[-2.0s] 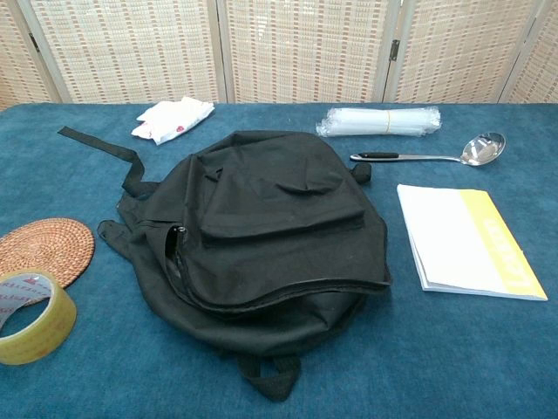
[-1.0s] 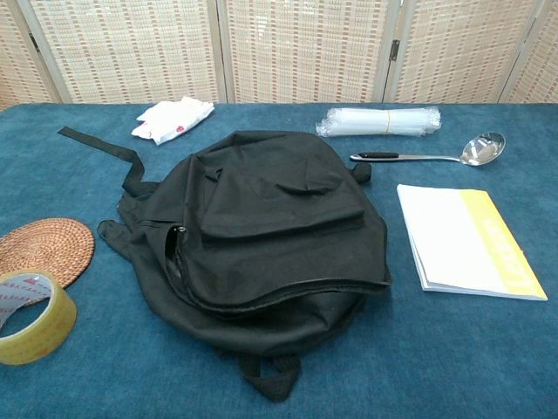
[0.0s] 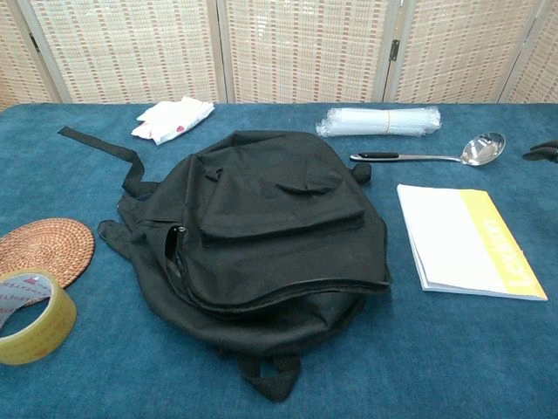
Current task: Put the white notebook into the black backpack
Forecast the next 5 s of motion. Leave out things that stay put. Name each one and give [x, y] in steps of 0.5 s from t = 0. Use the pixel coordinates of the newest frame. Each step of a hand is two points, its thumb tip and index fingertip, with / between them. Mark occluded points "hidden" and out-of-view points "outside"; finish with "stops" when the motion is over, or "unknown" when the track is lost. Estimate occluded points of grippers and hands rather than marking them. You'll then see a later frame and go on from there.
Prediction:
white and yellow notebook: [466, 240] [466, 240] [443, 243] [443, 243] [443, 243] [441, 242] [423, 229] [412, 219] [410, 216] [411, 214] [419, 210]
right robot hand: [556, 242]/[523, 157] [534, 262]/[483, 180] [500, 270]/[446, 183] [509, 274]/[446, 192] [502, 275]/[439, 192] [496, 270]/[434, 187] [477, 250]/[427, 190] [462, 234]/[417, 188] [445, 241]/[399, 196] [439, 238]/[418, 215] [450, 228]/[442, 213]

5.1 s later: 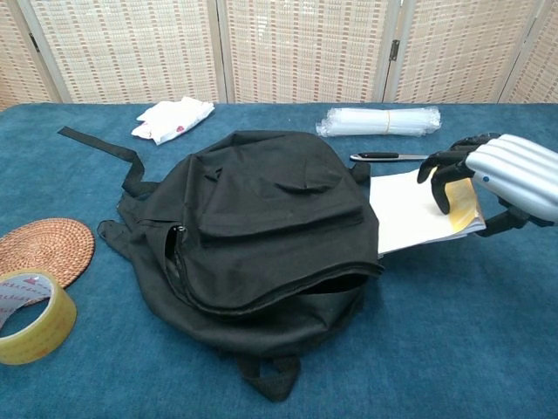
white and yellow notebook: [421, 209] [489, 125] [517, 36] [528, 28] [528, 40] [527, 46] [520, 47] [493, 57] [436, 116] [359, 182] [296, 209]
black backpack: [254, 242] [255, 243] [255, 243] [255, 243] [255, 243] [255, 243] [255, 242] [255, 236] [256, 227] [257, 222] [257, 220]
left robot hand: outside [22, 223]/[66, 134] [130, 254]/[204, 170] [207, 311]/[278, 239] [235, 324]/[287, 262] [251, 296]/[280, 261] [258, 241]/[269, 223] [250, 166]/[255, 147] [248, 110]/[250, 93] [252, 97]/[253, 83] [249, 93]/[251, 80]
right robot hand: [453, 226]/[446, 212] [509, 154]/[508, 134] outside outside outside outside outside outside outside [416, 190]/[412, 158] [335, 212]/[332, 191]

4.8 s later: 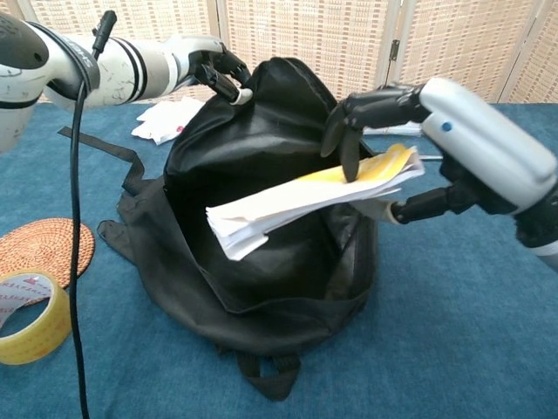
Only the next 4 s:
white and yellow notebook: [310, 198] [275, 224] [265, 230] [261, 227] [268, 229] [271, 232] hidden hidden hidden
black backpack: [257, 220] [257, 219] [257, 219] [257, 219] [257, 220] [256, 221] [256, 232] [255, 243] [255, 243]
left robot hand: [250, 93]/[252, 80] [248, 93]/[248, 79] [240, 93]/[242, 81] [241, 94]/[242, 82] [238, 99]/[240, 85] [235, 105]/[237, 89] [231, 123]/[241, 98] [197, 135]/[216, 104] [151, 132]/[172, 101]
right robot hand: [350, 202]/[350, 180] [312, 227]/[303, 208] [298, 237]/[290, 219] [293, 238]/[286, 222] [315, 246]/[271, 179] [365, 259]/[304, 166] [470, 246]/[430, 151] [548, 227]/[529, 134] outside

